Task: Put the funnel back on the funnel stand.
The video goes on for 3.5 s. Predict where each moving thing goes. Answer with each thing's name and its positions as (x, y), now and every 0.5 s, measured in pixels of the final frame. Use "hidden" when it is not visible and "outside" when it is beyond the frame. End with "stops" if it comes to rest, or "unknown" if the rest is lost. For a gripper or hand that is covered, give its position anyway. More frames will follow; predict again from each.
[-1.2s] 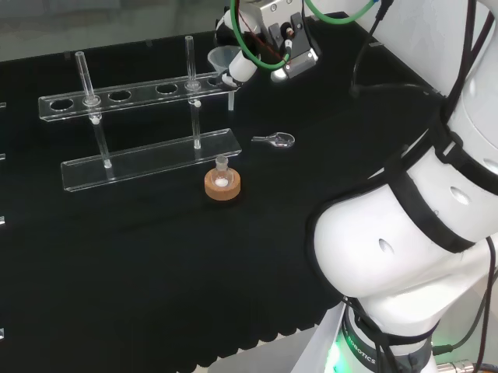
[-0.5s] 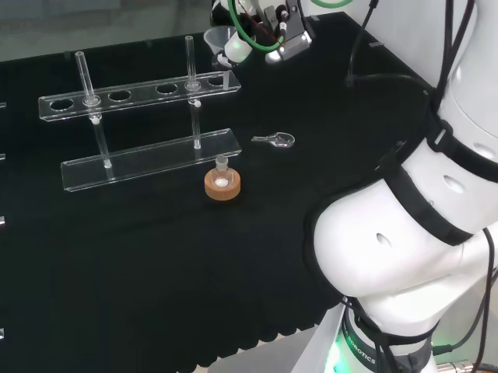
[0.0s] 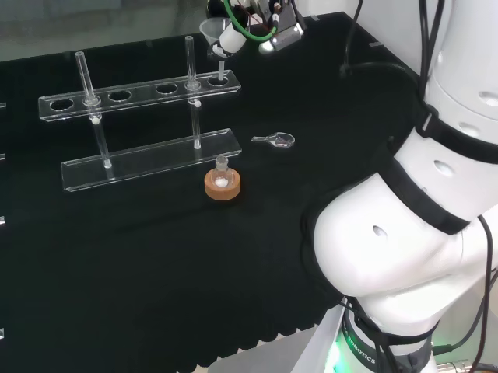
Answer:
translucent plastic funnel: (217, 43) (220, 39) (219, 47) (215, 60) (215, 72) (215, 77) stops
robot's hand: (204, 35) (208, 29) (213, 41) (200, 54) (200, 65) (198, 56) (208, 38) (229, 40)

